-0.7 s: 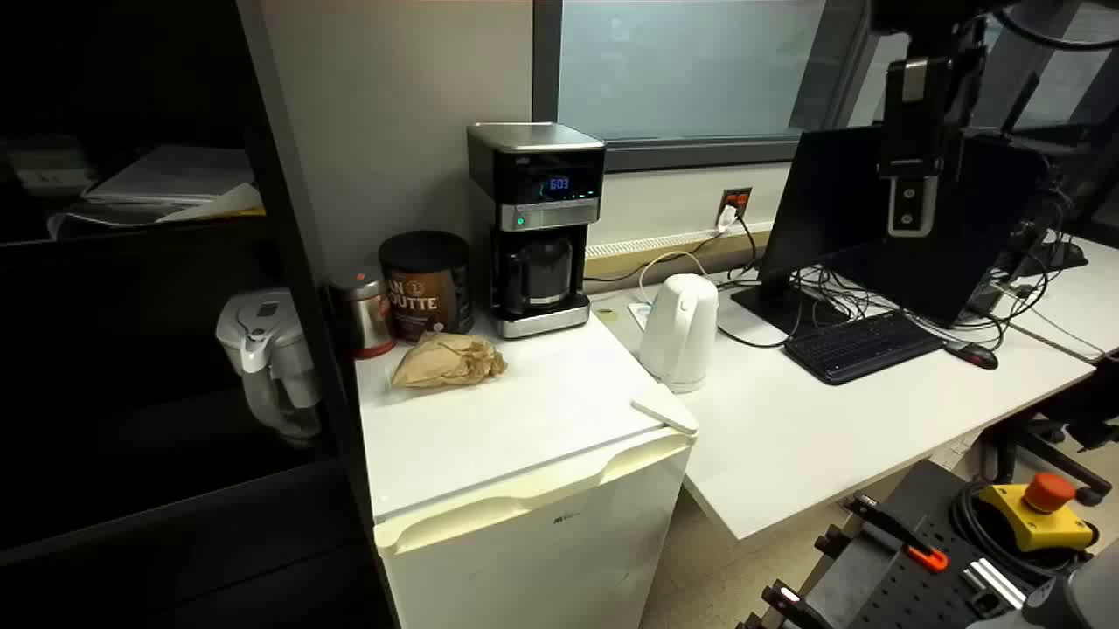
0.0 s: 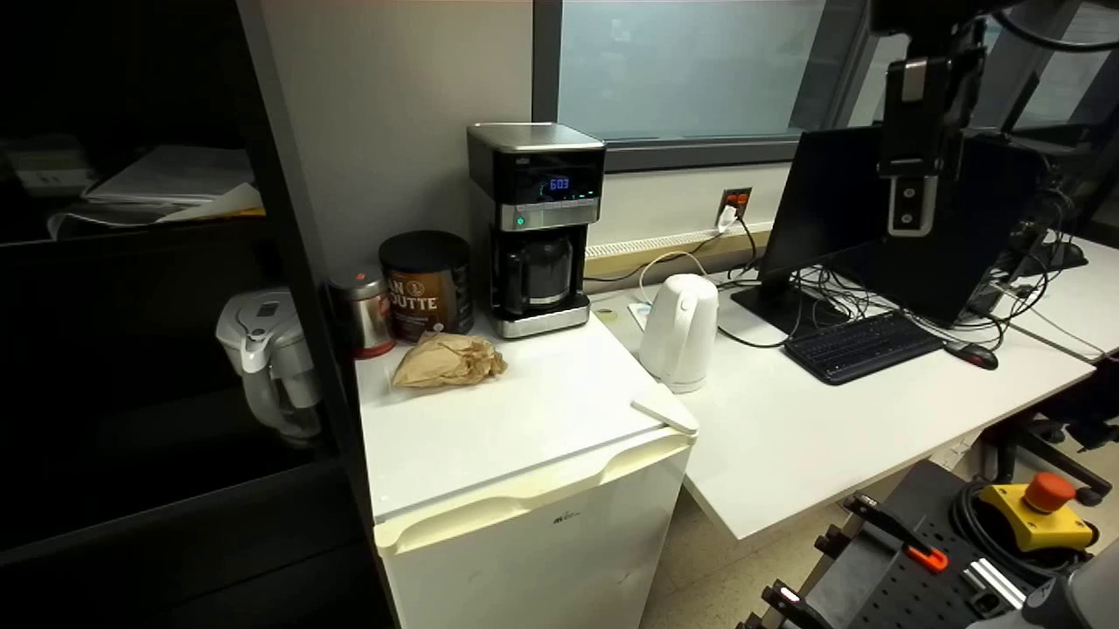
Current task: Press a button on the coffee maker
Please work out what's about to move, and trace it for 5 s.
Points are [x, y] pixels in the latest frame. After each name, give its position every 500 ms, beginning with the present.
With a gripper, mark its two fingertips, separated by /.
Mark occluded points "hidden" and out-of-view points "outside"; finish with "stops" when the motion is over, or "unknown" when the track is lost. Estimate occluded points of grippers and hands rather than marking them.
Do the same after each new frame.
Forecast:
gripper: [935, 183]/[905, 230] [905, 180]/[888, 228] [824, 186]/[825, 225] [760, 203]/[761, 214] [720, 212]/[720, 212] [681, 220]/[681, 221] [648, 215]/[648, 215] [619, 211]/[619, 211] [600, 205]/[600, 205] [590, 206]/[590, 207] [586, 205]/[586, 205]

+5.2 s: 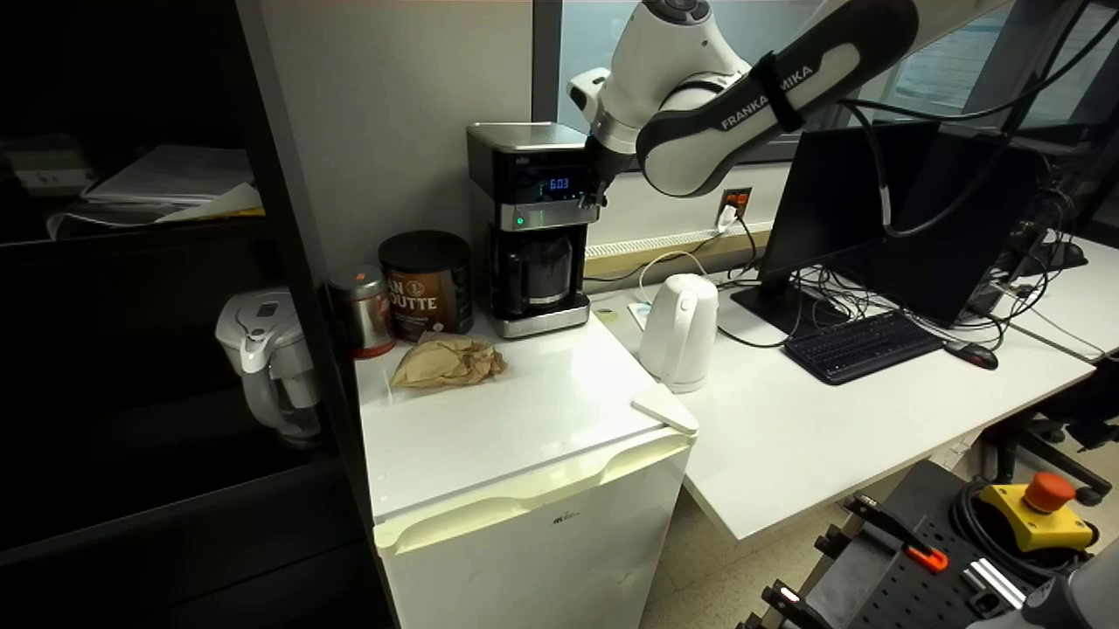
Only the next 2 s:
gripper: [584, 204]/[584, 204] [576, 217]/[576, 217] [590, 231]/[590, 232] [611, 240]/[612, 240] [630, 272]/[630, 273]

